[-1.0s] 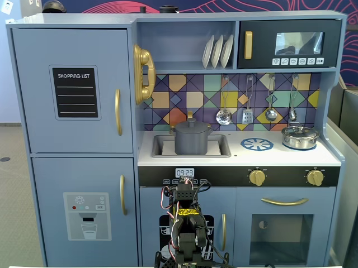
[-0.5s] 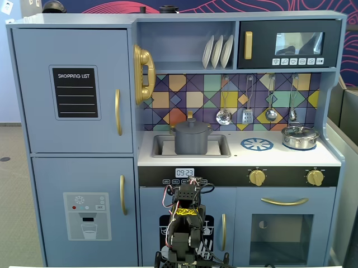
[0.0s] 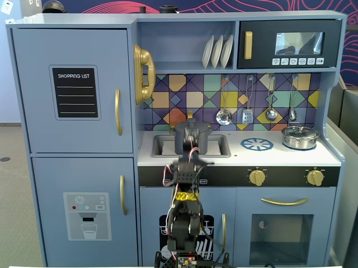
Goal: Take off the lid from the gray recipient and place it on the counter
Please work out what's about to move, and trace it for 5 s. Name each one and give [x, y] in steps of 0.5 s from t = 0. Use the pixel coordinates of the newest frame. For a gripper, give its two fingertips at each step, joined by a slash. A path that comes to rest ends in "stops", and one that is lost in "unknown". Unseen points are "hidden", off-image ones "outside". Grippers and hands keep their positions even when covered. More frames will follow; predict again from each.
gray pot lid: [191, 126] [191, 126] [191, 126] [193, 121] [194, 116] [232, 126] [254, 145] [255, 151] stops
black robot gripper: [188, 152]/[192, 152] [185, 128]/[195, 128] [187, 122]/[197, 122] [189, 117]/[197, 117] [191, 112]/[197, 112] [229, 122]/[235, 123] [252, 140]/[257, 141] [252, 146]/[259, 147] [252, 146]/[264, 148] [227, 135]/[238, 138] [195, 157]/[201, 159]

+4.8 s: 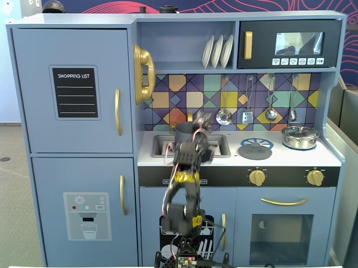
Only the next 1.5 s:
black robot gripper: [199, 137]/[206, 140] [190, 187]/[193, 187] [187, 194]/[190, 194] [189, 194]/[193, 194]

